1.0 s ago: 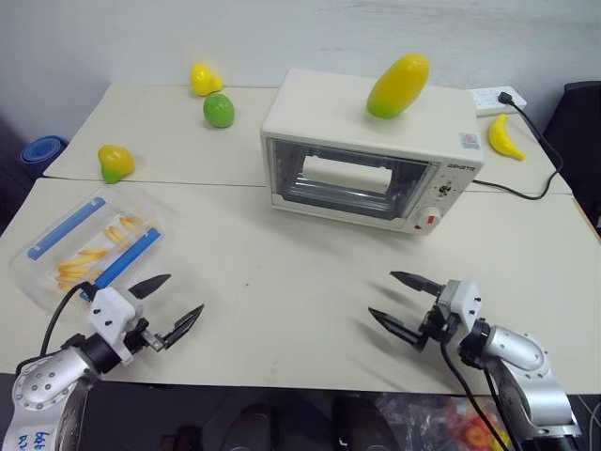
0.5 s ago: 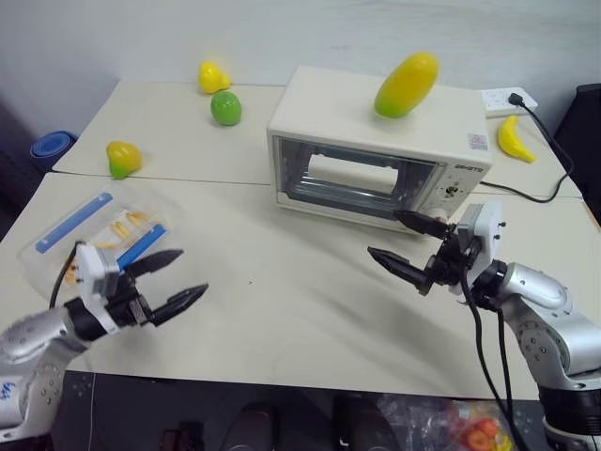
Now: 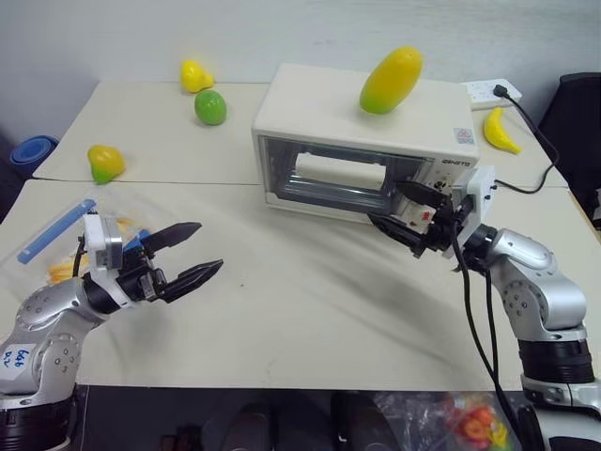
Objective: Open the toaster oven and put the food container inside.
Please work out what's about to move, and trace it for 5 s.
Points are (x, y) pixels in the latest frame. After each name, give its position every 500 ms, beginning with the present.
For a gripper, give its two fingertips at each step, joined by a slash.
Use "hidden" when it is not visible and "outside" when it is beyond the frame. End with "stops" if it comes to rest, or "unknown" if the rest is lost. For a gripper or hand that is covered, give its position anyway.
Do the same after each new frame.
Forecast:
glass toaster oven door with white handle: (340, 180) (345, 179) (345, 179) (339, 216) (335, 232) (330, 244) (329, 253) (321, 254) stops
clear food container with blue clips: (89, 246) (89, 246) (89, 246) (89, 246) (89, 246) (89, 246) (89, 246) (81, 250) (111, 230) (176, 200) (248, 212)
left gripper: (202, 225)/(224, 261) (211, 212)/(233, 250) (227, 217)/(246, 256) (231, 182)/(246, 203) (257, 200)/(265, 201) (136, 244)/(164, 240) (0, 303)/(29, 295) (39, 276)/(50, 278) (78, 243)/(81, 247) (129, 197)/(132, 201) (184, 188)/(192, 194)
right gripper: (395, 184)/(367, 214) (364, 220)/(347, 258) (386, 183)/(355, 213) (369, 235)/(342, 278) (373, 242)/(351, 283) (367, 233)/(344, 279) (352, 229)/(332, 281) (351, 239)/(334, 292) (360, 241)/(342, 293) (377, 247)/(357, 301) (390, 257)/(365, 304)

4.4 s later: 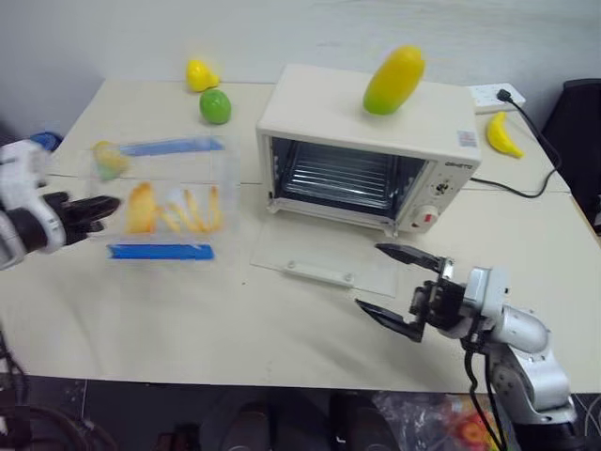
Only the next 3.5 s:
clear food container with blue clips: (161, 197) (234, 209) (306, 222) (340, 221) (346, 204) (342, 194) (338, 184) (332, 177)
left gripper: (118, 199)/(120, 203) (173, 190)/(180, 195) (228, 180)/(240, 187) (253, 200)/(261, 208) (300, 231)/(303, 234) (271, 233)/(275, 250) (241, 234)/(246, 266) (223, 240)/(226, 282)
right gripper: (375, 245)/(355, 300) (388, 255)/(364, 304) (401, 265)/(372, 308) (386, 276)/(371, 301) (371, 257)/(369, 260) (384, 269)/(382, 272) (396, 280)/(395, 283) (392, 288)/(390, 290)

